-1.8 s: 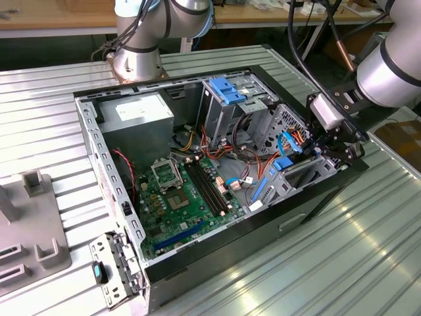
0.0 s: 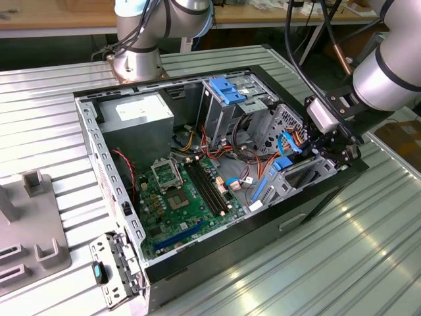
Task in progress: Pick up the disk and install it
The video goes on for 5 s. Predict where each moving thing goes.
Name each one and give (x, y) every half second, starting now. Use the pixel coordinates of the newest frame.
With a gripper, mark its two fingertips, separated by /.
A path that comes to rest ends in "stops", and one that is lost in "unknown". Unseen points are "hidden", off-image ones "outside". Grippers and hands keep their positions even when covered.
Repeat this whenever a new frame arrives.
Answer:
gripper: (305, 149)/(306, 151) (305, 149)/(306, 152) (305, 150)/(307, 152) (305, 150)/(307, 152) (303, 147)/(308, 155) (303, 143)/(311, 155) (310, 133)/(318, 145) (318, 122)/(326, 134) (314, 122)/(323, 134) (299, 119)/(308, 131) (294, 117)/(303, 128)

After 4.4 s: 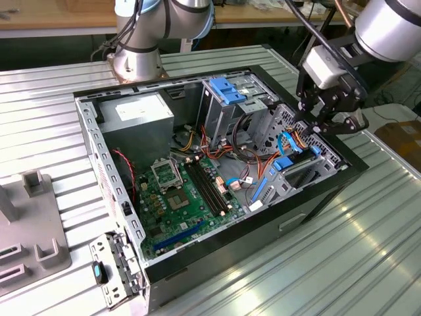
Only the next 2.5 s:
gripper: (301, 119)/(309, 131) (295, 117)/(303, 128) (294, 117)/(302, 129) (288, 120)/(297, 131) stops

